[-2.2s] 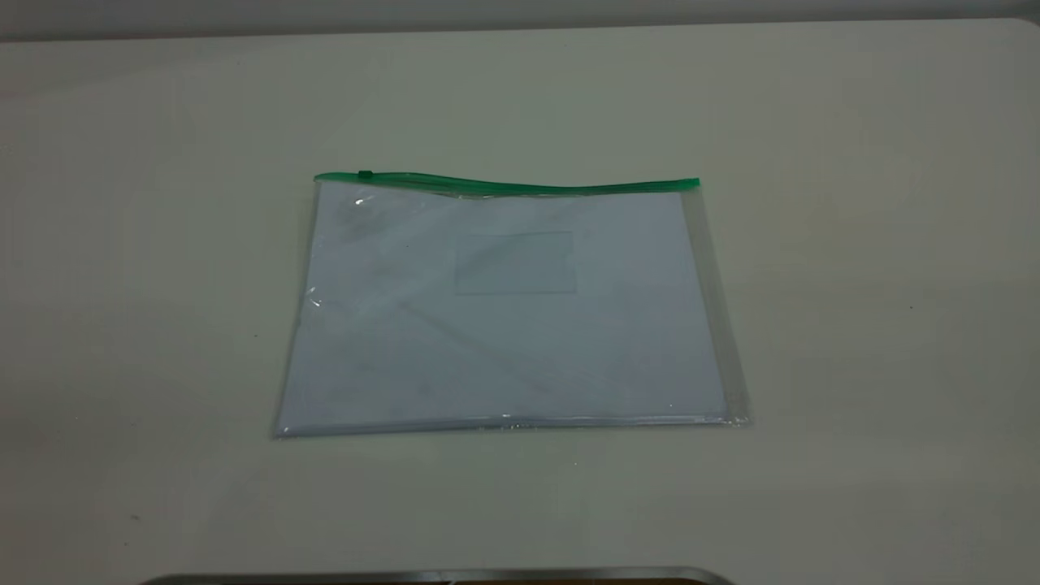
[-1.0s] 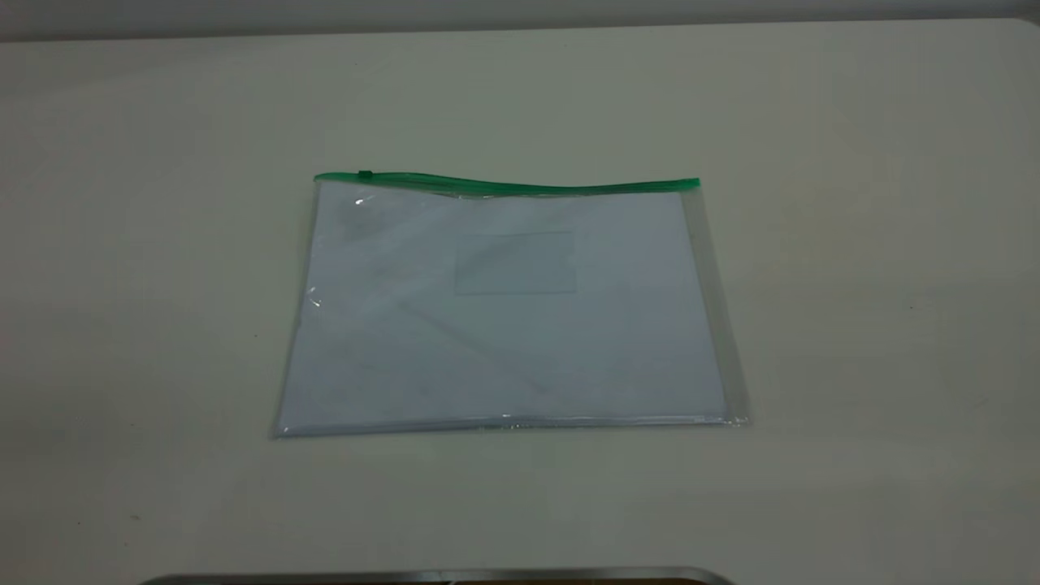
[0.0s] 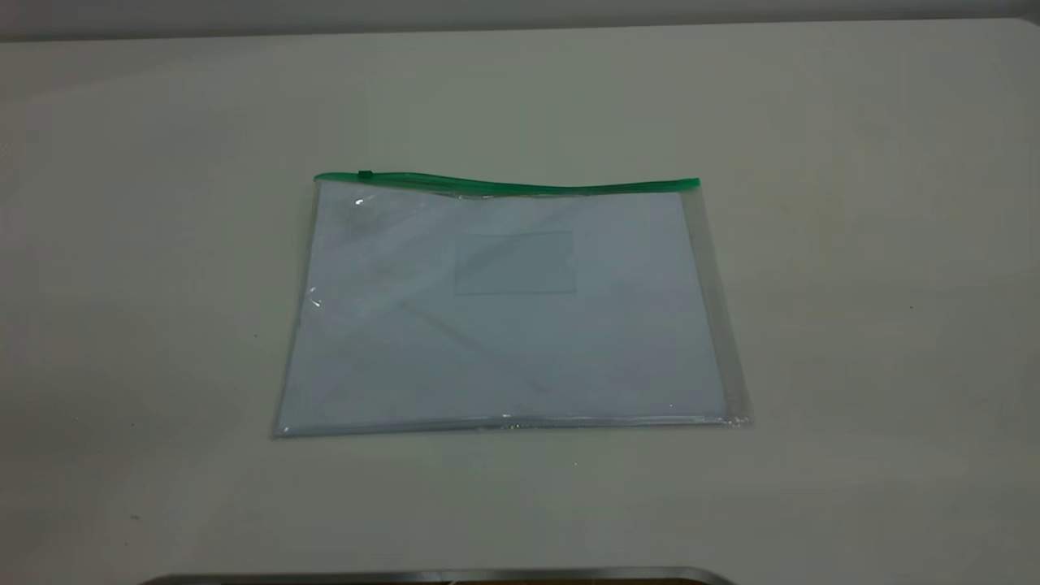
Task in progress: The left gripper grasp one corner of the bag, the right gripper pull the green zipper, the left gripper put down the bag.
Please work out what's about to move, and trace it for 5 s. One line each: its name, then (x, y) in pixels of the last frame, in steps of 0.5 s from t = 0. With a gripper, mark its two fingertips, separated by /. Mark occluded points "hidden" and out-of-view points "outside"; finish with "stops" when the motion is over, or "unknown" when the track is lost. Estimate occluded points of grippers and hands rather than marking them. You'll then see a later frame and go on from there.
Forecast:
clear document bag with green zipper: (510, 305) (510, 305) (510, 305) (510, 305) (511, 305) (512, 304) (503, 287) (505, 270) (518, 259) (531, 256) (533, 257)
robot's left gripper: outside outside outside/(59, 50) (210, 122)/(269, 110) (302, 203)/(348, 191) (353, 216)/(389, 206) (375, 184)/(378, 183) (387, 130)/(388, 133) (416, 106)/(417, 109) (438, 108)/(439, 112) (439, 104)/(440, 108)
robot's right gripper: outside outside outside outside outside outside outside outside (450, 58)/(483, 43) (438, 46)/(474, 33) (408, 63)/(447, 55)

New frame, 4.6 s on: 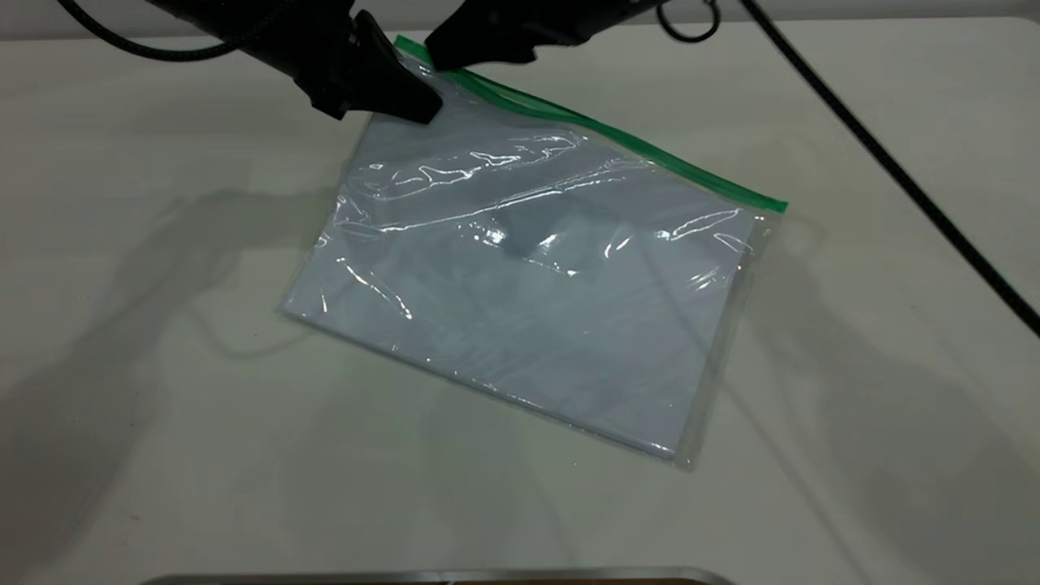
clear document bag with green zipper: (533, 257) (533, 257) (532, 256) (532, 255) (514, 241) (487, 220) (464, 199) (461, 188) (459, 183) (459, 181) (462, 192)
robot's left gripper: (439, 106)/(440, 110) (439, 104)/(440, 108) (439, 104)/(440, 108) (438, 104)/(439, 108) (410, 65)/(411, 68) (400, 56)/(401, 58) (368, 36)/(369, 39) stops
robot's right gripper: (427, 56)/(463, 44) (408, 62)/(446, 53) (417, 62)/(433, 58) (429, 64)/(431, 63) (434, 43)/(436, 43) (451, 54)/(454, 53) (535, 69)/(537, 68) (599, 100)/(601, 99) (653, 116)/(655, 115) (675, 124)/(677, 122) (678, 132)/(681, 130)

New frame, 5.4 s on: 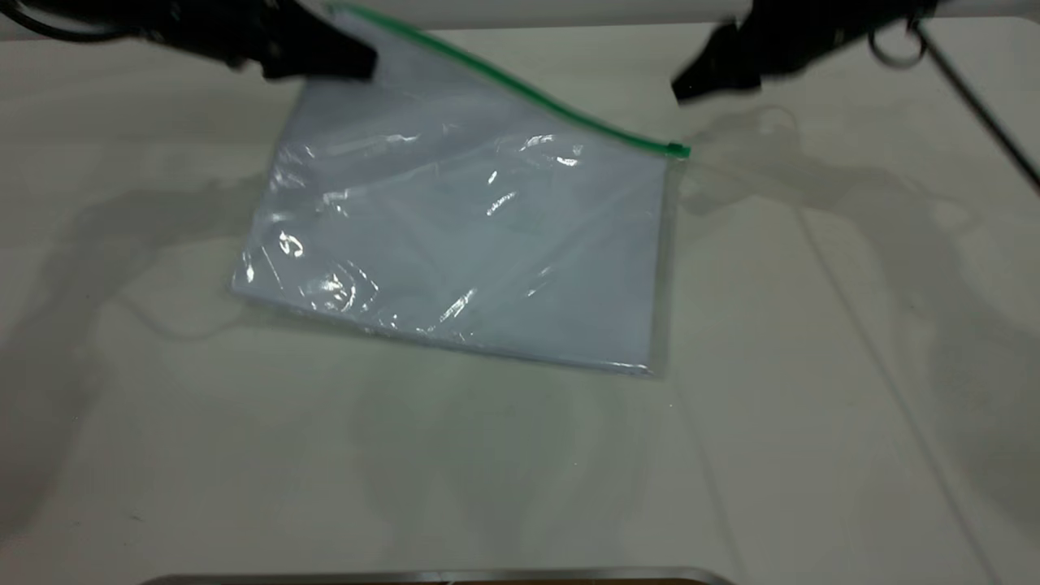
clear document bag with green zipper: (465, 210) (487, 232) (509, 254) (526, 271) stops
robot's left gripper: (377, 72)/(380, 74) (369, 69)/(396, 60) outside outside outside outside outside outside outside outside outside
robot's right gripper: (668, 85)/(690, 76) outside outside outside outside outside outside outside outside outside outside

